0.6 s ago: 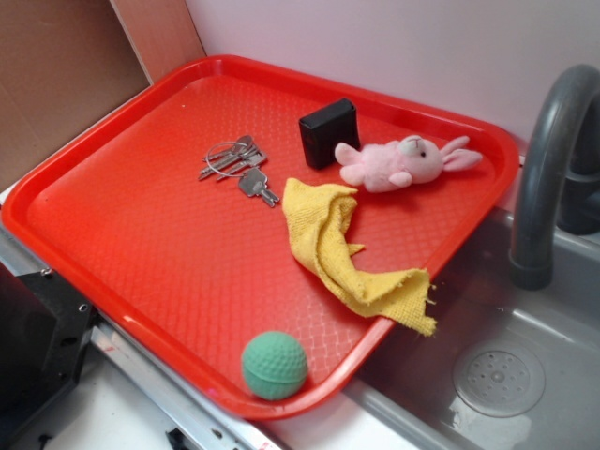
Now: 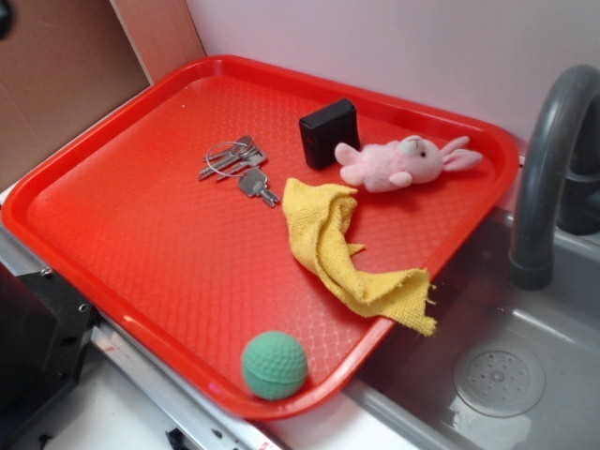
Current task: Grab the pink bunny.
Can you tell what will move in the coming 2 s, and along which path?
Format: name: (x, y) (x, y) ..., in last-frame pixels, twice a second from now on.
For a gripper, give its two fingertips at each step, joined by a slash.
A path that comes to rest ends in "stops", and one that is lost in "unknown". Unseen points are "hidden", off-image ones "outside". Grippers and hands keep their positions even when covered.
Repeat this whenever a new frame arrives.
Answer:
robot's right gripper: outside/(12, 31) (196, 36)/(231, 71) (315, 69)/(344, 111) (374, 129)/(391, 171) (373, 161)/(385, 204)

